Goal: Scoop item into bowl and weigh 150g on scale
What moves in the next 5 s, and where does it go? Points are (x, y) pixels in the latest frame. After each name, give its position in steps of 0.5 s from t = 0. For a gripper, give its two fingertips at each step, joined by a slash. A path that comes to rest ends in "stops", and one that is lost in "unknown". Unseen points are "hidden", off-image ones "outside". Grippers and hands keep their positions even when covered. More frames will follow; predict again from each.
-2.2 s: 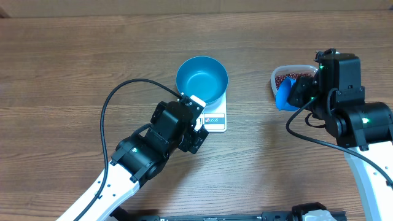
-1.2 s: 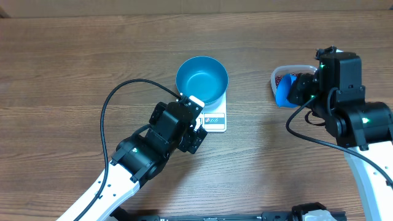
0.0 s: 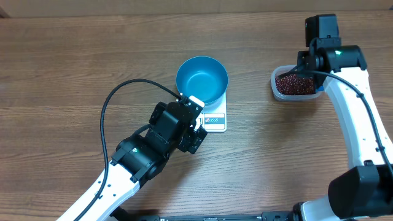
blue plastic scoop: (316, 80) (306, 80) (304, 78) (302, 80) (299, 82) (299, 83) (299, 83) (299, 83) (299, 83) (298, 82) (301, 82)
robot's right gripper: (318, 65)/(318, 65) (307, 70)/(307, 70) (306, 64)/(306, 64) (301, 68)/(301, 68) (291, 73)/(291, 73) (286, 75)/(286, 75) (296, 73)/(296, 73) (294, 77)/(294, 77) (300, 80)/(300, 81) (303, 81)/(303, 81) (313, 82)/(313, 82)

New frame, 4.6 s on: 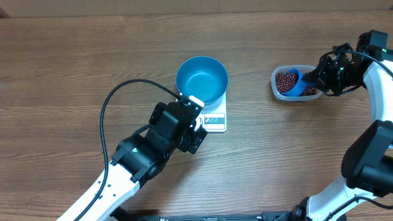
blue plastic scoop: (298, 82) (302, 82) (302, 78) (299, 68) (277, 56) (238, 64) (216, 69) (214, 69) (216, 68) (212, 71) (209, 73)
robot's right gripper: (304, 80)/(304, 81) (314, 82)/(314, 82) (317, 79)/(317, 79) (314, 68)/(314, 68) (293, 59)/(293, 59) (254, 65)/(254, 65) (226, 64)/(226, 64) (218, 67)/(218, 67) (221, 66)/(221, 66) (213, 70)/(213, 70) (213, 70)/(213, 70)

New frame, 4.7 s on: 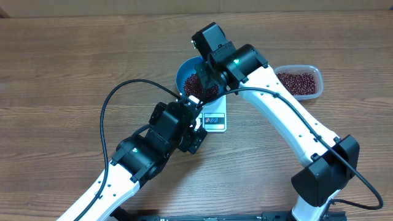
blue plastic scoop: (210, 72) (209, 73) (207, 73) (206, 74) (206, 74) (206, 73) (211, 70) (246, 52) (294, 50) (307, 65) (307, 71)
robot's right gripper: (212, 70)/(212, 70) (213, 70)/(213, 70) (213, 70)/(213, 70) (211, 71)/(211, 71) (211, 71)/(211, 71) (207, 73)/(207, 73) (213, 68)/(213, 68) (253, 47)/(253, 47) (311, 47)/(311, 47) (303, 61)/(303, 61) (302, 66)/(303, 66)

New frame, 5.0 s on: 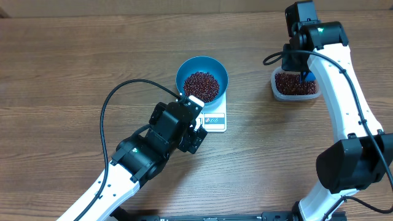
blue plastic scoop: (307, 70) (305, 80) (302, 83) (296, 84) (292, 84) (301, 84) (304, 85) (300, 85) (293, 85) (292, 84) (296, 82)
robot's right gripper: (303, 65)/(303, 65) (299, 75)/(299, 75) (297, 80)/(297, 80) (288, 80)/(288, 80) (283, 81)/(283, 81) (296, 81)/(297, 81) (302, 79)/(302, 79) (296, 82)/(296, 82) (287, 83)/(287, 83) (286, 82)/(286, 82) (294, 82)/(294, 82)

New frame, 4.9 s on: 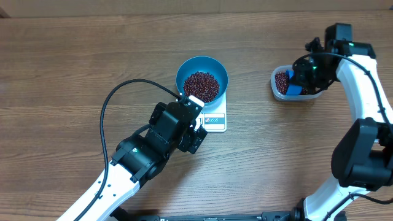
robot's left gripper: (171, 109)/(200, 127) (171, 109)/(200, 127) (172, 109)/(200, 127) (172, 109)/(200, 127) (172, 109)/(200, 127) (171, 110)/(199, 128) (176, 110)/(203, 128) (175, 120)/(201, 138) stops
robot's right gripper: (292, 82)/(293, 82) (298, 85)/(298, 85) (297, 86)/(297, 86) (306, 86)/(306, 86) (308, 87)/(308, 87) (308, 87)/(308, 87) (308, 87)/(308, 87) (308, 87)/(308, 87) (306, 87)/(306, 87) (304, 86)/(304, 86) (307, 84)/(307, 84)

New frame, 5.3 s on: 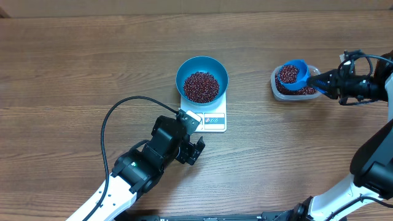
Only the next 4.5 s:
blue plastic scoop: (297, 76) (277, 72) (249, 74) (222, 76) (216, 75) (218, 74) (217, 74) (218, 73) (216, 74) (213, 75)
robot's right gripper: (307, 82)/(307, 82) (287, 78)/(287, 78) (249, 70)/(249, 70) (229, 78)/(229, 78) (222, 78)/(223, 78) (224, 77)/(224, 77) (220, 78)/(220, 78) (222, 77)/(222, 77) (216, 80)/(216, 80) (216, 80)/(216, 80)

